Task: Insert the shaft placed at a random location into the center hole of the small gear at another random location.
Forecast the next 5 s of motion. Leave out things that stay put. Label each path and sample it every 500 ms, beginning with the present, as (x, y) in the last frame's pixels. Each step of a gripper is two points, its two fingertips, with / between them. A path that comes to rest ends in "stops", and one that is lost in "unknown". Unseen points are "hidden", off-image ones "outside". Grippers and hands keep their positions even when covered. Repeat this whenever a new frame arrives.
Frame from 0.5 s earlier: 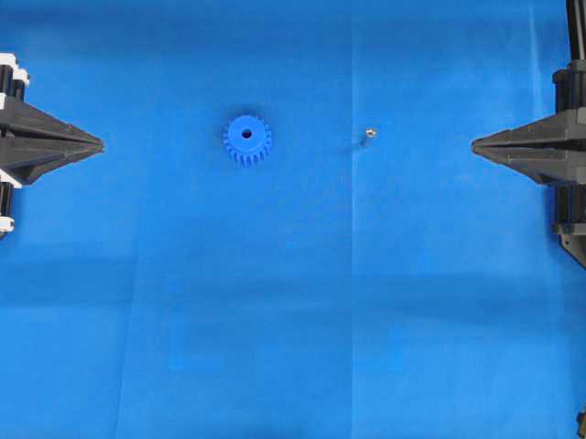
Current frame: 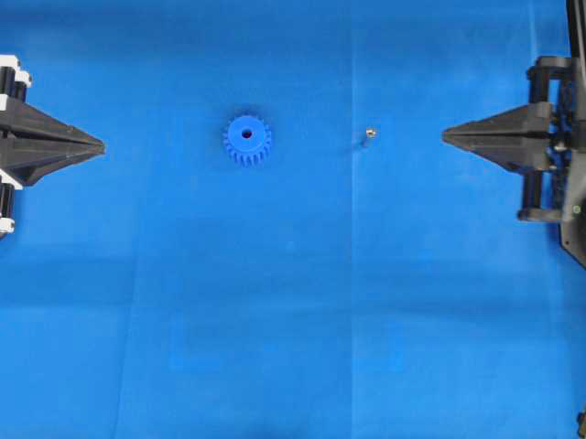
small metal shaft: (369, 135) (369, 135) (369, 135) (369, 135) (370, 131) (366, 121) (319, 116) (258, 115) (246, 119) (245, 125) (244, 120)
robot's left gripper: (72, 154)/(71, 160) (74, 157)/(73, 162) (75, 159)/(75, 165) (77, 161)/(76, 167) (77, 161)/(77, 167) (77, 161)/(76, 167) (79, 163)/(79, 168) stops
robot's right gripper: (452, 141)/(452, 138) (383, 159)/(393, 109) (361, 156)/(377, 116) (369, 137)/(372, 130) (370, 136)/(372, 131) (374, 127)/(376, 121) (315, 117)/(317, 111) (247, 114)/(249, 109) (240, 122)/(242, 116) (240, 128)/(242, 123) (237, 120)/(239, 114)

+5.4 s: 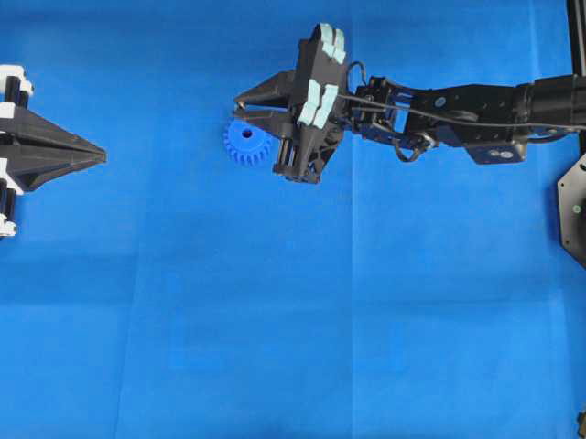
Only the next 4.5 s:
small metal shaft: (241, 110) (243, 126) (246, 131) stops
robot's left gripper: (81, 164)/(81, 170) (81, 164)/(81, 170) (81, 164)/(81, 170) (81, 164)/(81, 170) (81, 164)/(81, 170) (82, 165)/(82, 171) (81, 166)/(80, 172) (65, 165)/(64, 171) stops
robot's right gripper: (236, 112)/(238, 106) (239, 129)/(241, 124) (242, 135)/(244, 130) (240, 135)/(242, 130) (230, 155)/(248, 105) (264, 135)/(282, 82) (342, 157)/(356, 103) (387, 163)/(399, 110) stops

